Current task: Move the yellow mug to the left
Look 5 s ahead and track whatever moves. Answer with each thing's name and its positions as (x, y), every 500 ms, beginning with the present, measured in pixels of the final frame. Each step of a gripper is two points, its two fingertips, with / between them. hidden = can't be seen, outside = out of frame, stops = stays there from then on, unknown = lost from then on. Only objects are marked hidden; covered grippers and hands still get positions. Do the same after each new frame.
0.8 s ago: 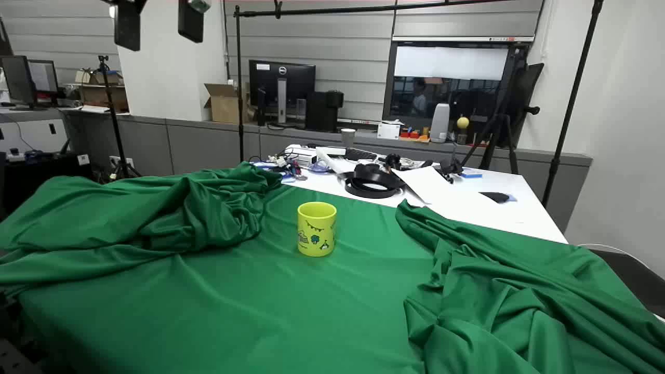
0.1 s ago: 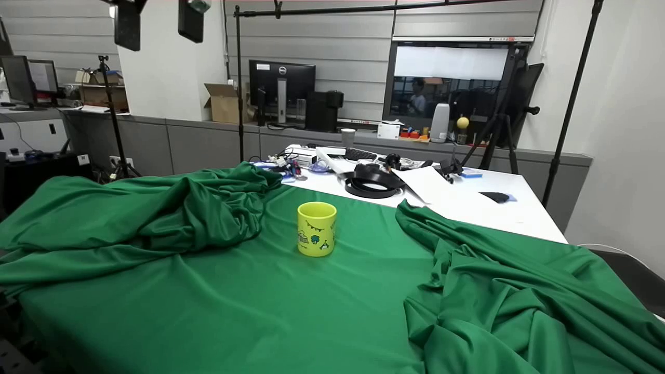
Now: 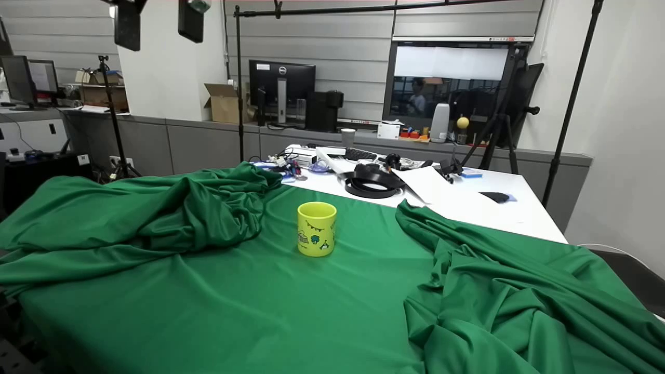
gripper: (187, 41)/(129, 46) (218, 50)/(162, 55) (308, 98)/(264, 98) (340, 137)/(300, 134) (343, 146)/(304, 144) (336, 174)/(299, 171) (340, 183)/(308, 179) (332, 198)/(301, 191) (337, 212)/(308, 204) (346, 215)/(317, 207) (336, 224)/(318, 218)

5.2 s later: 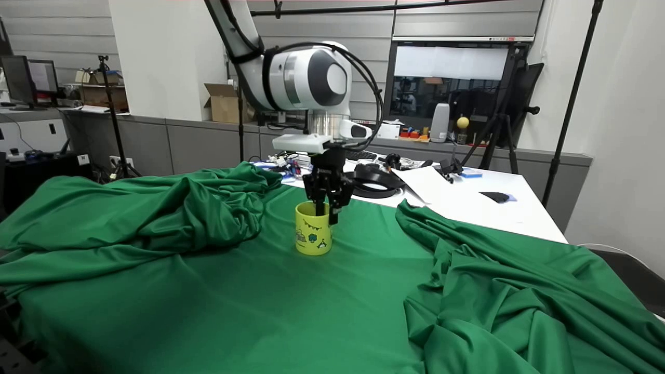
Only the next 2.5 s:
yellow mug: (314, 228) (314, 224) (304, 219) (293, 214) (284, 213) (282, 213)
gripper: (332, 224)/(320, 220) (328, 221)/(325, 220) (322, 216)/(319, 215) (306, 208)/(303, 207) (296, 209)/(287, 205) (304, 201)/(280, 194)

